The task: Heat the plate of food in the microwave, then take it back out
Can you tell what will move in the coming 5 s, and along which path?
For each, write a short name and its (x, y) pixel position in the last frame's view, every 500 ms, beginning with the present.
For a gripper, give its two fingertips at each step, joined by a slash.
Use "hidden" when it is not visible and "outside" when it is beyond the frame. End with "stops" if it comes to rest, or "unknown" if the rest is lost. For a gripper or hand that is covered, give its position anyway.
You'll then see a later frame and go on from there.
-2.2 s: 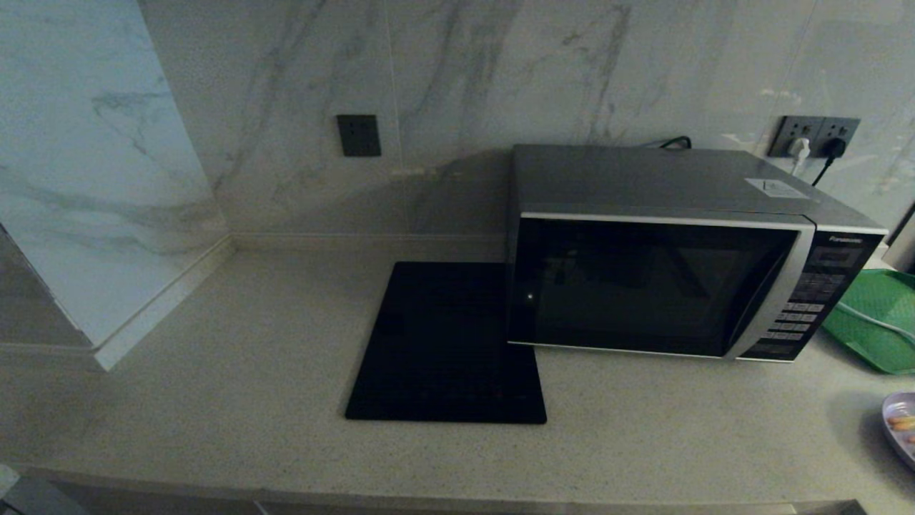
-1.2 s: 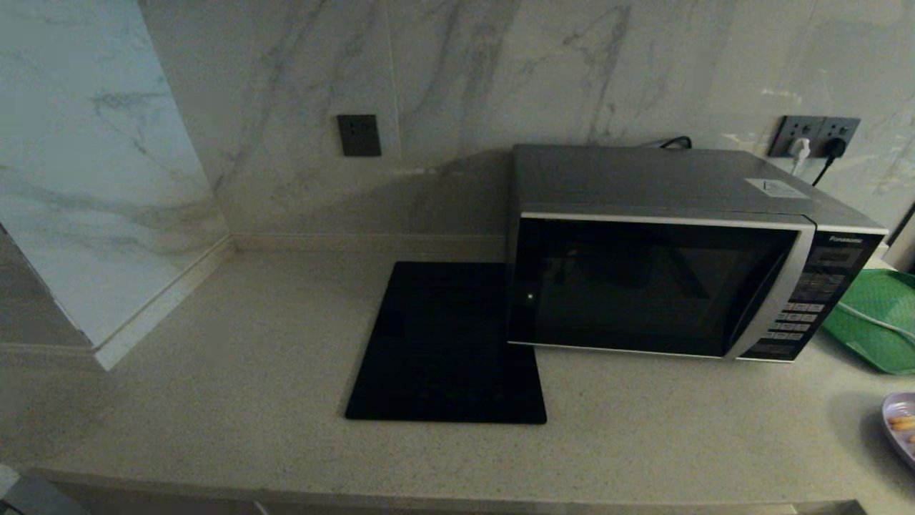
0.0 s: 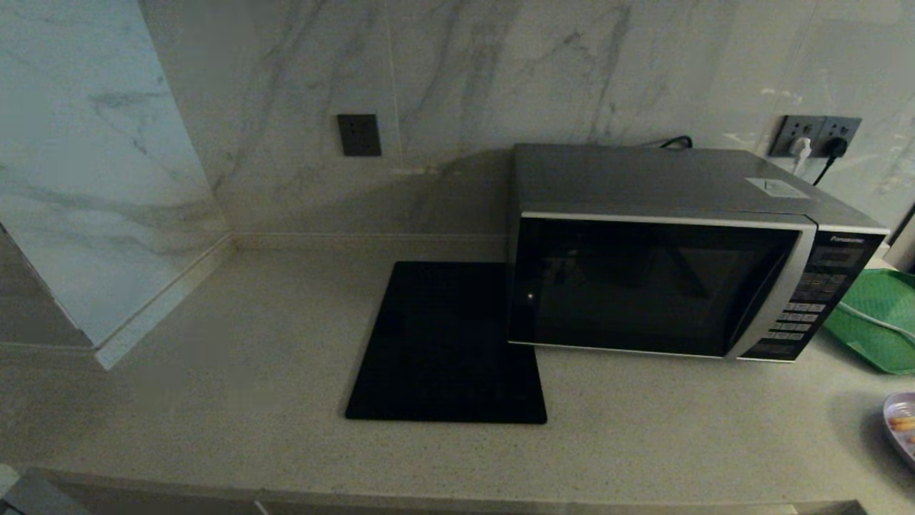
robot's right gripper: outside (863, 298)/(900, 304) (779, 295)/(850, 317) (765, 284)/(845, 312) (737, 291)/(813, 318) (738, 286)/(811, 314) (743, 284)/(813, 312) (760, 284)/(831, 314) (775, 289)/(850, 321) (782, 299)/(841, 324) (791, 308)/(830, 325)

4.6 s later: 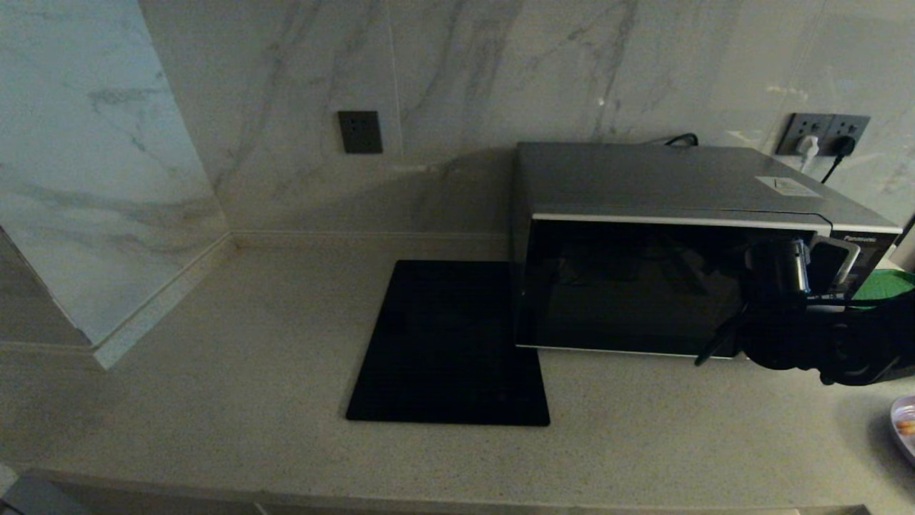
silver and black microwave: (699, 250) (702, 250) (706, 252) (710, 254) (715, 256) (721, 260) (729, 266) (727, 267) (728, 267) (746, 267) (761, 271)
black glass microwave door: (661, 288) (664, 288) (673, 291) (680, 294) (686, 296) (694, 301) (706, 309) (704, 309) (705, 308) (725, 308) (743, 314)
robot's right gripper: (783, 304)/(836, 326) (793, 306)/(832, 324) (806, 307)/(843, 327) (810, 316)/(847, 338) (816, 318)/(853, 341) (830, 323)/(867, 347) (840, 326)/(875, 352) (842, 331)/(876, 357) (843, 337)/(876, 363) (882, 337)/outside outside

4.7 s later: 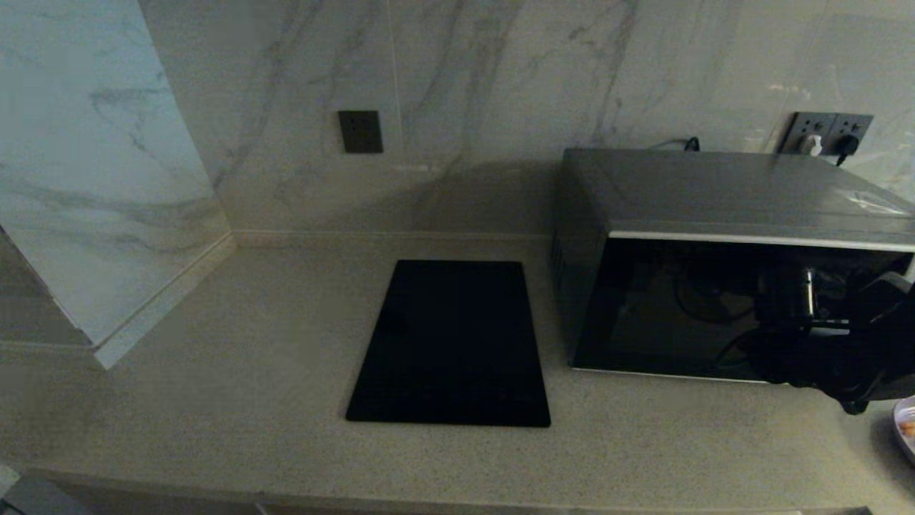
black glass microwave door: (739, 309) (746, 318) (752, 328) stops
robot's right gripper: (902, 331)/outside outside outside (871, 351)/(873, 352) (874, 328)/(876, 329) outside outside outside outside outside outside

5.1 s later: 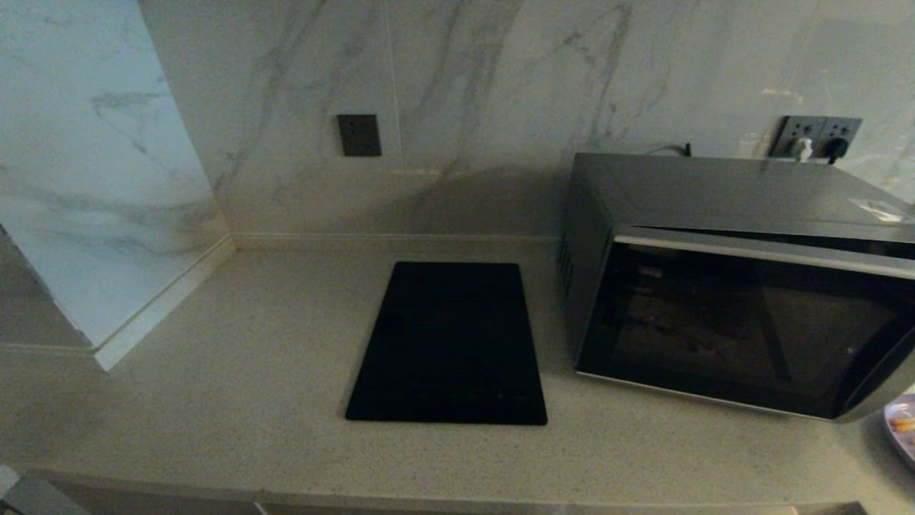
robot's right gripper: outside outside (905, 192)/(907, 193) (886, 210)/(889, 210) (882, 223)/(884, 224) (887, 235)/(889, 236) (902, 243)/(904, 244) (913, 251)/(914, 252) outside outside outside

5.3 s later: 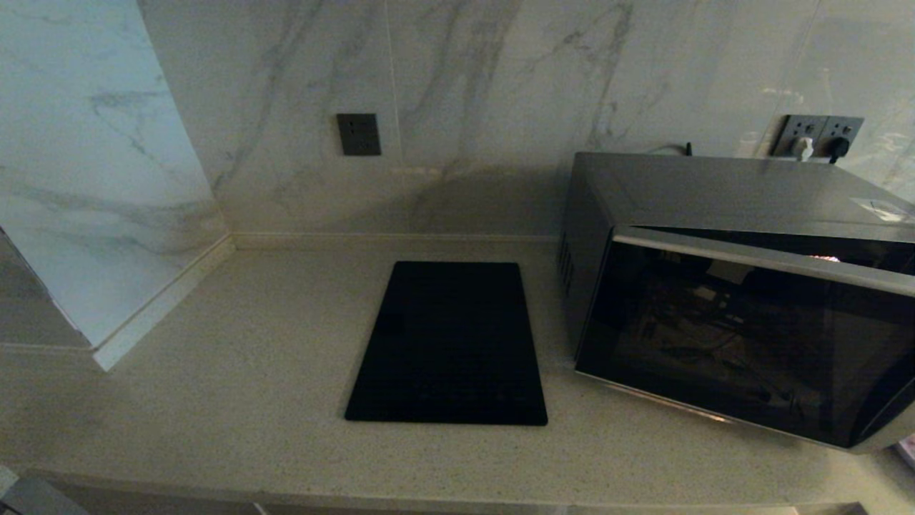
black glass microwave door: (761, 340) (761, 340) (761, 340) (761, 340) (766, 354) (771, 372) (771, 388) (769, 401) (760, 414) (745, 426) (729, 432)
robot's right gripper: outside outside outside (911, 255)/(913, 256) outside (910, 312)/(913, 313) outside outside outside outside (899, 455)/(901, 456)

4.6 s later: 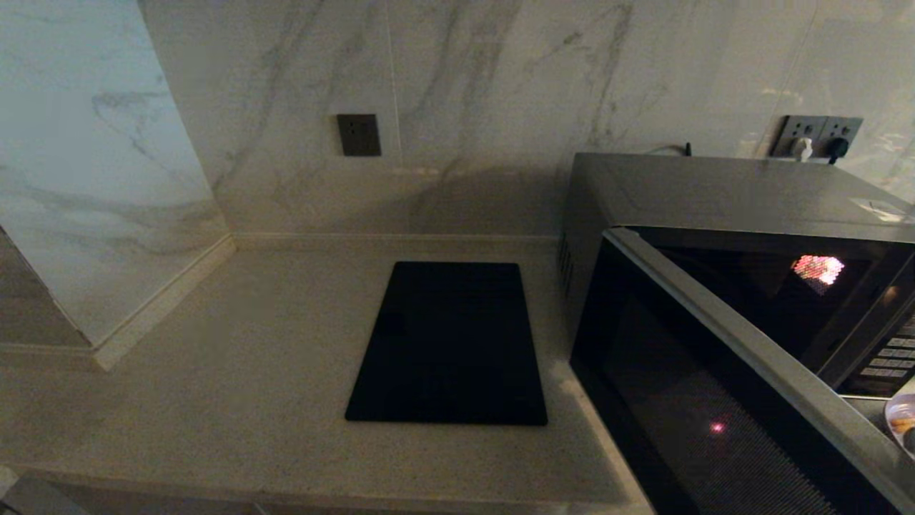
black glass microwave door: (742, 428) (726, 433) (713, 437) (707, 438) (700, 440) (688, 441) (669, 442) (650, 443) (642, 443) stops
robot's right gripper: (906, 431)/(909, 432) (904, 461)/(905, 462) (885, 485)/(887, 486) (837, 484)/(838, 485) (815, 491)/(816, 492) outside outside outside (766, 376)/(766, 377) (860, 221)/(862, 223) outside

